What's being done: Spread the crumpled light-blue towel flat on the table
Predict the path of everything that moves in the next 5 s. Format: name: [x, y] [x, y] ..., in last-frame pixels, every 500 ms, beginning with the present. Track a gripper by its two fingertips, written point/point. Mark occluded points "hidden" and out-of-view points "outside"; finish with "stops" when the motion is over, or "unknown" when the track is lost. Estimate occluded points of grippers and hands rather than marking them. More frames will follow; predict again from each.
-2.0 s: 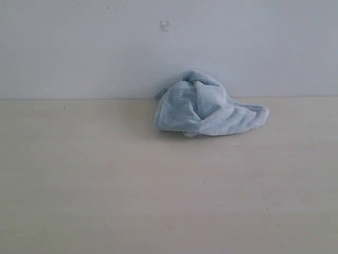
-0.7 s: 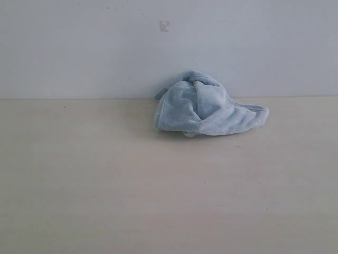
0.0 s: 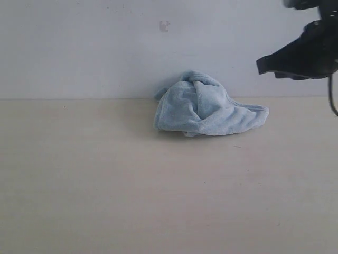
light-blue towel: [206, 108] [206, 108] [224, 120] [242, 131] [263, 183] [267, 199] [267, 199] [267, 198] [273, 178] [248, 185] [250, 194]
robot's right gripper: [276, 74]/[276, 74] [210, 95]/[228, 92] [209, 101]/[211, 101] [240, 94]/[241, 93] [287, 194]/[301, 188] [275, 156]/[308, 145] [264, 145]/[292, 133] [276, 147]/[278, 147] [275, 109]/[276, 108] [227, 125]/[229, 124] [232, 148]/[234, 147]

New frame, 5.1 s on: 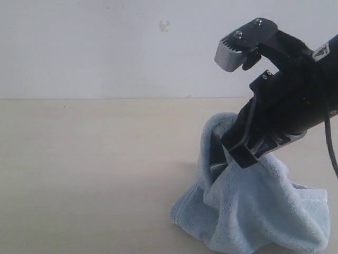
light-blue towel: [250, 196] [224, 188] [223, 186] [221, 184] [219, 183] [219, 183] [219, 182] [218, 181] [217, 184] [216, 197] [218, 214]
robot's left gripper: outside outside [71, 115]/[88, 115] [145, 129]/[161, 141] [156, 111]/[176, 126] [165, 137]/[183, 150] [166, 139]/[184, 152] [158, 141]/[167, 147] [147, 119]/[151, 122] [60, 112]/[66, 115] [3, 96]/[13, 99]
robot's right gripper: [225, 142]/[226, 140] [191, 118]/[193, 117] [190, 107]/[191, 106] [190, 105]/[191, 103] [190, 105]/[191, 104] [190, 105]/[191, 104] [190, 105]/[191, 104] [190, 105]/[191, 104] [190, 116]/[191, 115] [229, 142]/[235, 136] [207, 147]/[220, 134]

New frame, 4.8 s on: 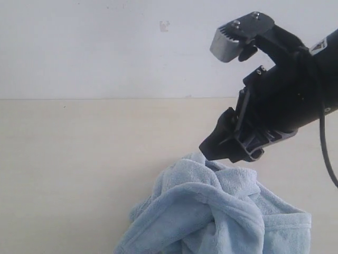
light-blue towel: [218, 214] [218, 214] [218, 214] [218, 214] [218, 214] [218, 214] [218, 213] [209, 210] [147, 215] [130, 219] [130, 221]
robot's left gripper: outside [79, 180]/[99, 196] [117, 240]/[134, 253] [110, 231]/[127, 244] [119, 234]/[136, 247] [129, 240]/[144, 251] [137, 249]/[138, 250] [95, 197]/[97, 198] outside outside outside
robot's right gripper: [204, 151]/[226, 129] [207, 153]/[219, 140] [206, 155]/[219, 142] [206, 156]/[219, 142] [206, 156]/[219, 143] [205, 157]/[217, 143] [205, 157]/[217, 144] [263, 167]/[276, 152] [296, 197]/[307, 180] [250, 184]/[269, 162] [196, 158]/[212, 145]

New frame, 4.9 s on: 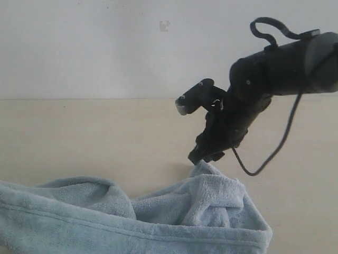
light-blue towel: [130, 221] [130, 221] [132, 218] [156, 204] [151, 207] [145, 210] [140, 213] [140, 213] [140, 213] [140, 213] [140, 206]
robot's right gripper: [202, 158]/[218, 143] [196, 175]/[210, 163] [227, 159]/[228, 159] [312, 103]/[313, 103] [295, 92]/[296, 92] [215, 94]/[221, 92] [251, 109]/[266, 103] [275, 178]/[297, 171] [266, 171]/[290, 166] [262, 188]/[286, 184] [265, 188]/[272, 187]

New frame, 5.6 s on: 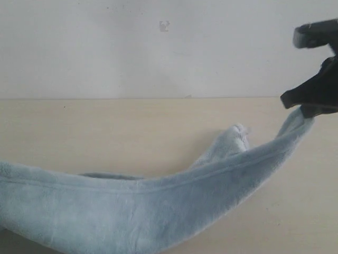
light-blue towel: [140, 197] [158, 215] [171, 223] [168, 187] [166, 161] [168, 185] [168, 201] [164, 177] [162, 180] stops
robot's right gripper: [309, 110]/[310, 110] outside outside outside outside outside outside [313, 91]/[314, 91] [278, 62]/[293, 61] [308, 112]/[308, 111] [314, 180]/[314, 180]

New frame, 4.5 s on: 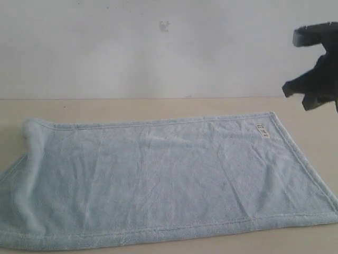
light-blue towel: [162, 180] [162, 180] [163, 181] [168, 185] [171, 187] [171, 187] [171, 187] [169, 189] [162, 192] stops
robot's left gripper: outside outside outside outside outside outside outside outside outside outside [10, 124]/[12, 124]
robot's right gripper: [308, 112]/[308, 111] [314, 180]/[314, 180] [312, 199]/[312, 199] outside outside outside outside outside outside [322, 129]/[323, 129] [292, 124]/[292, 124]

